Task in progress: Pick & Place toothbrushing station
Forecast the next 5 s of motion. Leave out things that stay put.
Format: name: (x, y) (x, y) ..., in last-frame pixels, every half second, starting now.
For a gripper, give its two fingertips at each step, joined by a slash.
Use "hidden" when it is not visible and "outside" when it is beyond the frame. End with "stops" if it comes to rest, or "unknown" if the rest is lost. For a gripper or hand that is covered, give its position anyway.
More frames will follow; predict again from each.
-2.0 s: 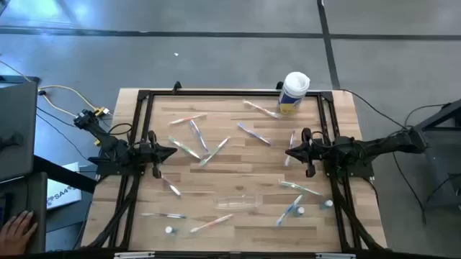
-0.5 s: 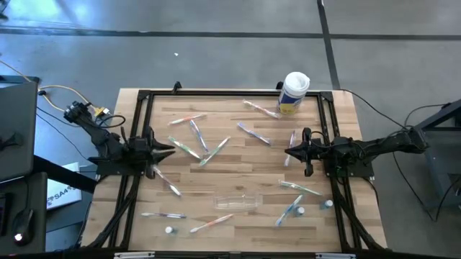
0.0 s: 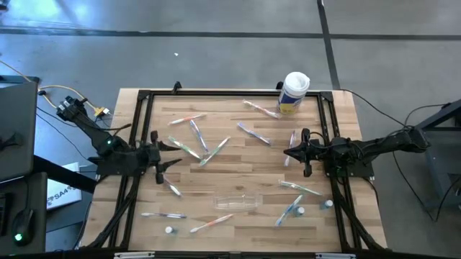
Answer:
green toothbrush: (184, 148) (184, 148) (184, 148) (184, 148) (184, 148) (184, 149) (185, 149) (187, 147) (189, 146) (199, 152) (228, 159)
robot's left gripper: (182, 149)/(183, 159) (171, 146)/(173, 155) (179, 137)/(181, 146) (183, 137)/(184, 145) (185, 142)/(183, 149) (186, 145)/(185, 153) (183, 150)/(182, 153) (176, 146)/(176, 146) (188, 136)/(187, 136) (202, 150)/(202, 150) (233, 151)/(233, 151)
robot's right gripper: (283, 152)/(283, 152) (283, 151)/(283, 151) (284, 150)/(284, 150) (284, 151)/(284, 151) (283, 152)/(283, 152) (282, 152)/(282, 152) (282, 152)/(282, 152) (282, 152)/(282, 152) (282, 155)/(282, 155) (292, 166)/(292, 166) (289, 157)/(289, 156)

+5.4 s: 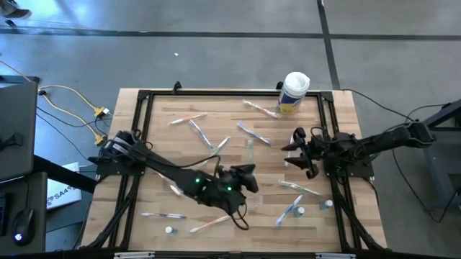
green toothbrush: (251, 164) (261, 165) (268, 165) (271, 163) (270, 163) (270, 163) (270, 160) (275, 158) (279, 165) (273, 170) (261, 178)
robot's left gripper: (256, 165)/(255, 165) (269, 167)/(268, 166) (271, 167)/(270, 167) (274, 165)/(273, 165) (273, 165)/(273, 165) (273, 167)/(270, 167) (274, 164)/(267, 166) (256, 156)/(253, 159) (224, 127)/(226, 135) (202, 144)/(202, 155) (193, 142)/(197, 153)
robot's right gripper: (283, 158)/(280, 149) (276, 160)/(273, 149) (272, 160)/(269, 150) (267, 163)/(264, 153) (266, 161)/(264, 155) (265, 159)/(265, 159) (264, 157)/(264, 157) (271, 151)/(271, 151) (275, 162)/(275, 162) (268, 168)/(268, 167) (255, 176)/(255, 176)

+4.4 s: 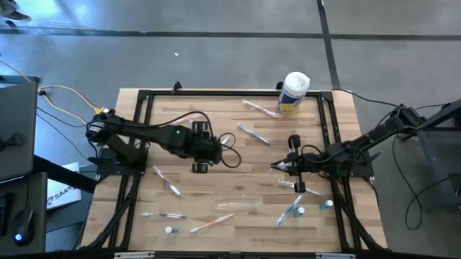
green toothbrush: (275, 168) (262, 176) (257, 183) (255, 187) (252, 190) (249, 194) (248, 194) stops
robot's left gripper: (208, 140)/(208, 151) (194, 141)/(197, 152) (200, 154)/(203, 165) (203, 153)/(206, 164) stops
robot's right gripper: (270, 166)/(270, 166) (257, 174)/(257, 174) (251, 179)/(251, 178) (253, 184)/(253, 184) (249, 193)/(249, 192) (245, 193)/(245, 193) (240, 188)/(240, 188) (240, 188)/(240, 188) (240, 188)/(240, 187) (240, 188)/(239, 183) (239, 185)/(238, 175)

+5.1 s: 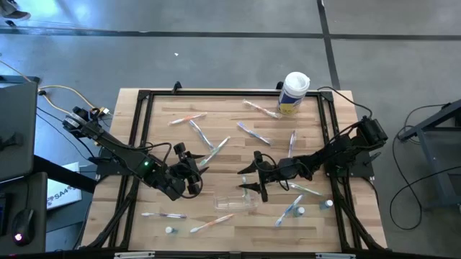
green toothbrush: (300, 189) (300, 189) (300, 189) (300, 189) (300, 189) (300, 189) (300, 188) (300, 188) (300, 186) (297, 182) (289, 177)
robot's right gripper: (239, 185)/(238, 174) (242, 182)/(242, 171) (255, 185)/(254, 173) (277, 181)/(277, 170) (292, 184)/(294, 174) (293, 184)/(296, 174) (294, 187)/(296, 178) (295, 185)/(295, 181) (295, 179)/(295, 178) (285, 172)/(285, 172) (275, 166)/(275, 166)

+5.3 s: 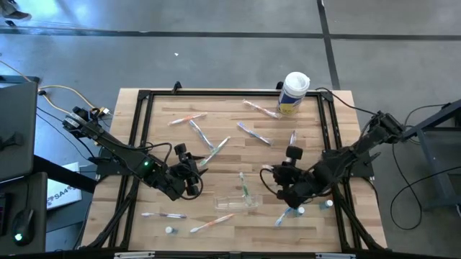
green toothbrush: (283, 173) (279, 183) (283, 189) (266, 197) (247, 206) (237, 199) (233, 194) (231, 190) (228, 182) (224, 179) (217, 184)
robot's left gripper: (205, 158)/(208, 168) (207, 159)/(210, 169) (215, 165)/(217, 176) (223, 175)/(222, 188) (223, 189)/(220, 203) (231, 177)/(226, 191) (234, 173)/(228, 186) (235, 170)/(230, 184) (236, 168)/(231, 181) (234, 172)/(233, 175) (235, 170)/(234, 171)
robot's right gripper: (272, 166)/(272, 166) (276, 181)/(276, 181) (284, 187)/(285, 186) (261, 207)/(261, 206) (239, 209)/(239, 208) (234, 200)/(234, 199) (230, 192)/(230, 191) (227, 182)/(227, 181) (224, 173)/(224, 172) (224, 174)/(224, 173) (226, 177)/(225, 169)

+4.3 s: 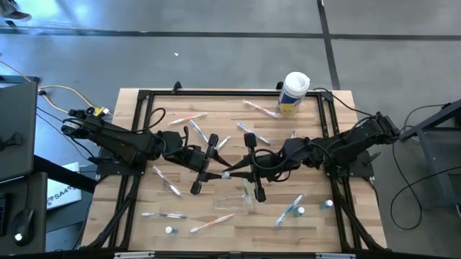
green toothbrush: (226, 177) (220, 182) (213, 187) (207, 191) (208, 186) (209, 181) (213, 181) (218, 189) (220, 193) stops
robot's left gripper: (235, 170)/(232, 178) (234, 170)/(234, 172) (228, 181)/(227, 182) (215, 196)/(214, 197) (217, 189)/(217, 190) (214, 174)/(214, 175) (218, 179)/(218, 180) (221, 191)/(221, 192) (221, 196)/(221, 197) (226, 194)/(225, 196) (226, 194)/(225, 196)
robot's right gripper: (224, 173)/(224, 173) (224, 174)/(223, 170) (241, 172)/(242, 157) (260, 177)/(262, 165) (282, 161)/(286, 152) (287, 153)/(293, 145) (285, 147)/(292, 140) stops

